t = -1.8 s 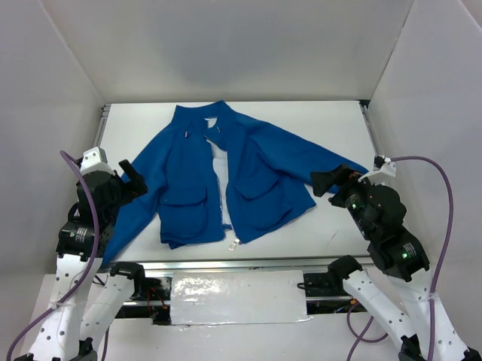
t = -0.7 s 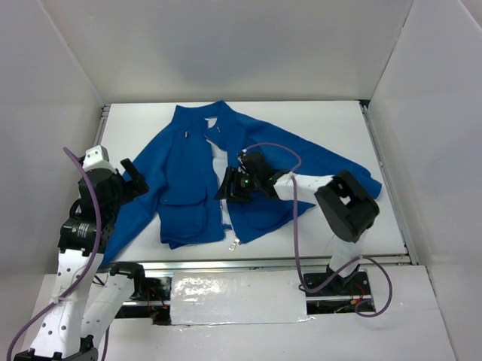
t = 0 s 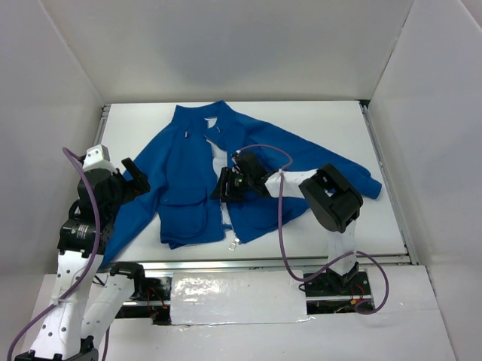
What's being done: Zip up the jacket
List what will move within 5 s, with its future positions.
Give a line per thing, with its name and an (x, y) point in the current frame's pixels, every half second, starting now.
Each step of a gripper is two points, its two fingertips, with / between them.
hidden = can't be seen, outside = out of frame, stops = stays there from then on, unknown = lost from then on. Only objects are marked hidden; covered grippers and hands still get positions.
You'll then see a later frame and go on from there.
robot's left gripper: (118, 188)/(145, 176) (118, 188)/(145, 176) (118, 188)/(145, 176) (123, 187)/(149, 176) (179, 215)/(191, 210) (200, 224)/(209, 223) (191, 218)/(205, 216) (192, 222)/(207, 220) (198, 220)/(205, 220) (204, 220)/(204, 220) (206, 220)/(206, 220)
robot's right gripper: (211, 197)/(221, 200) (212, 205)/(218, 206) (211, 219)/(216, 220) (213, 223)/(213, 223) (206, 207)/(206, 207) (199, 207)/(199, 207) (200, 208)/(200, 208) (199, 208)/(199, 208) (197, 210)/(197, 210) (195, 209)/(200, 211) (217, 215)/(225, 214)

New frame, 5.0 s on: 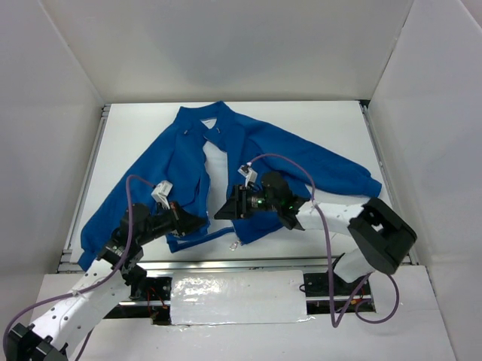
robot's left gripper: (205, 220)/(205, 220) (200, 212)/(200, 212) (194, 213)/(194, 213) (193, 214)/(193, 214) (193, 214)/(193, 214) (203, 206)/(203, 206) (205, 198)/(205, 198) (202, 197)/(202, 197) (193, 193)/(193, 193) (192, 193)/(192, 193) (190, 190)/(190, 190)
robot's right gripper: (215, 215)/(223, 215) (240, 225)/(251, 222) (245, 235)/(255, 230) (245, 238)/(255, 232) (245, 236)/(245, 236) (228, 212)/(228, 212) (230, 212)/(230, 212) (226, 196)/(226, 196) (239, 197)/(239, 197) (240, 181)/(240, 181) (230, 179)/(230, 179)

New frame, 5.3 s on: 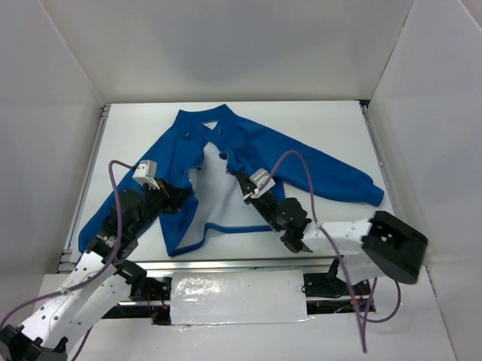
robot's left gripper: (189, 190)/(189, 190) (190, 190)/(190, 190) (198, 191)/(198, 191) (205, 195)/(205, 195) (206, 200)/(206, 200) (208, 203)/(208, 203) (209, 203)/(209, 203) (209, 203)/(209, 204) (210, 205)/(210, 205) (212, 207)/(212, 207) (213, 214)/(213, 214)
robot's right gripper: (236, 171)/(236, 171) (234, 159)/(234, 159) (229, 206)/(229, 206) (225, 211)/(225, 211) (226, 206)/(226, 206) (226, 207)/(226, 207) (226, 206)/(226, 206) (226, 205)/(226, 205) (225, 202)/(225, 202) (223, 199)/(223, 199) (223, 208)/(223, 207)

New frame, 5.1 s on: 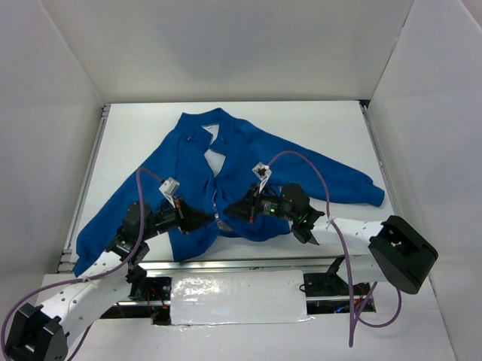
robot's right gripper: (224, 209)/(225, 208) (225, 209)/(231, 204) (224, 207)/(232, 200) (221, 230)/(228, 223) (218, 230)/(224, 225) (219, 230)/(221, 229) (220, 227)/(220, 227) (218, 225)/(218, 225) (211, 219)/(211, 219) (219, 215)/(219, 215) (217, 209)/(217, 209)

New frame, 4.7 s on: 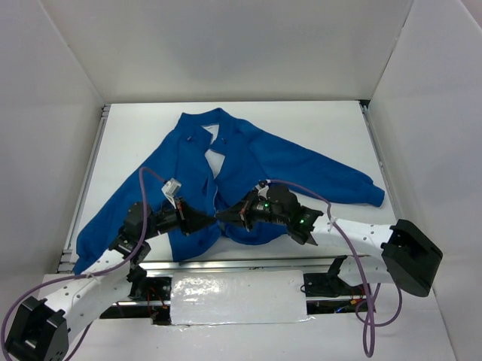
robot's left gripper: (215, 219)/(215, 219) (216, 217)/(216, 217) (216, 217)/(216, 217) (216, 224)/(216, 224) (217, 229)/(217, 229) (210, 240)/(210, 240) (202, 237)/(214, 237) (209, 186)/(230, 187) (221, 169)/(232, 169) (219, 182)/(221, 182) (224, 185)/(226, 185)
robot's right gripper: (218, 214)/(218, 214) (218, 207)/(218, 207) (218, 197)/(218, 197) (225, 157)/(225, 157) (232, 121)/(232, 121) (272, 55)/(272, 55) (237, 109)/(241, 119) (255, 110)/(265, 121) (270, 131)/(281, 138) (244, 147)/(251, 151) (227, 158)/(232, 162)

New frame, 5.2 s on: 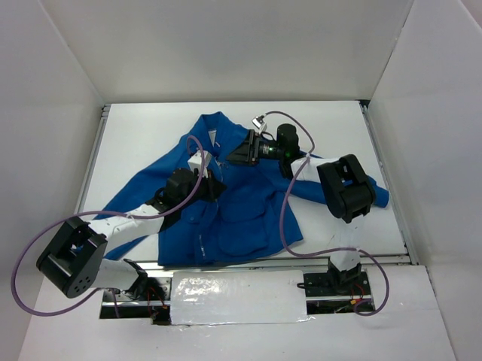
robot's left gripper: (225, 185)/(226, 186) (225, 186)/(226, 186) (224, 185)/(226, 186) (224, 185)/(226, 186) (224, 185)/(226, 185) (225, 185)/(226, 185) (225, 186)/(226, 186) (227, 187)/(228, 187) (230, 195)/(231, 196) stops
robot's right gripper: (225, 157)/(230, 160) (222, 165)/(225, 169) (222, 162)/(223, 166) (221, 162)/(224, 167) (221, 159)/(222, 162) (222, 164)/(222, 164) (228, 160)/(228, 160) (228, 153)/(228, 153) (227, 121)/(227, 121) (223, 157)/(229, 157) (219, 165)/(227, 160)

